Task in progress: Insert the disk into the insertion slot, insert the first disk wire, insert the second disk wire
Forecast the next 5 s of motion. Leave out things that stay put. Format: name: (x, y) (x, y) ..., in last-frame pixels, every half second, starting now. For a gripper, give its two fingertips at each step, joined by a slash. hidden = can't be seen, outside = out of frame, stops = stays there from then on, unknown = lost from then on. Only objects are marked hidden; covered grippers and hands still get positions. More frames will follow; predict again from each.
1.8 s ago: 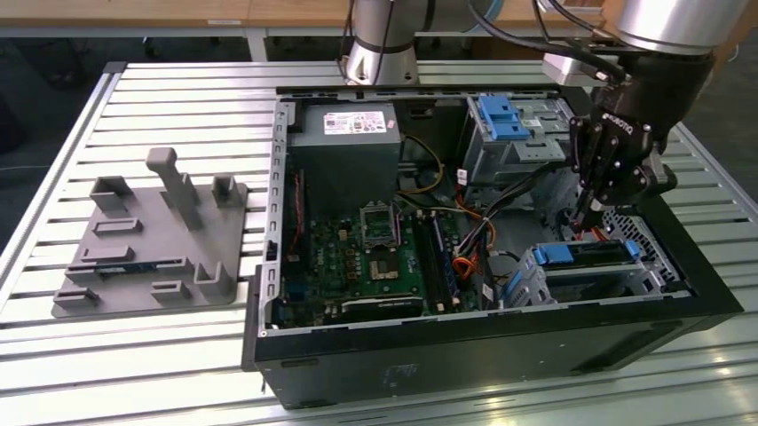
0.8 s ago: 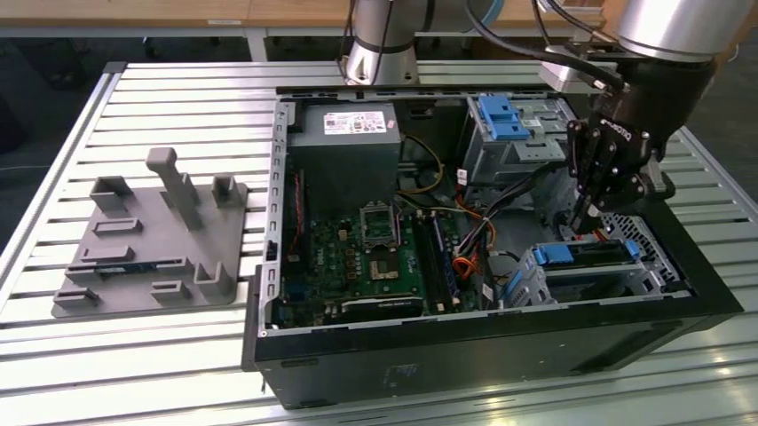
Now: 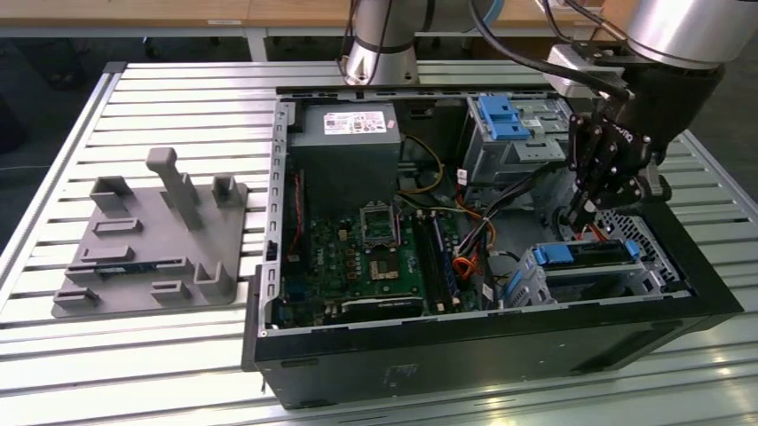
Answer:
gripper: (576, 219)/(578, 223) (576, 216)/(578, 220) (576, 217)/(578, 220) (577, 217)/(579, 221) (577, 218)/(579, 221) (578, 218)/(579, 222) (578, 218)/(579, 222) (580, 221)/(582, 224) (583, 226)/(585, 230) (586, 232)/(588, 236) (588, 235)/(590, 239)

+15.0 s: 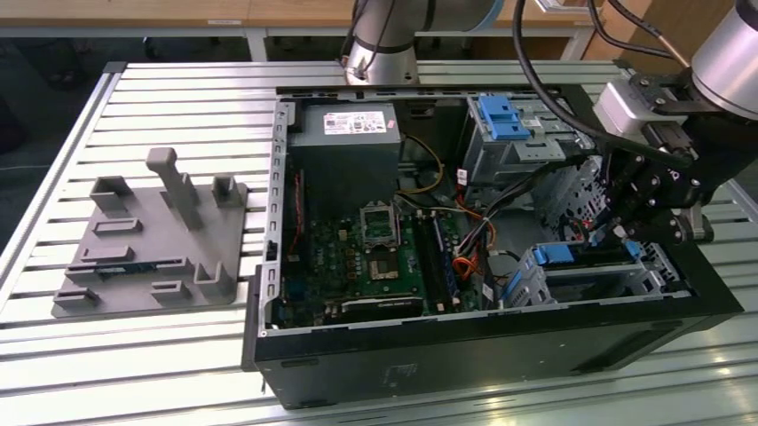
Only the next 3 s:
gripper: (601, 232)/(606, 242) (600, 233)/(605, 244) (599, 234)/(604, 244) (609, 222)/(614, 232) (620, 207)/(626, 218) (635, 195)/(637, 199) (640, 192)/(641, 192)

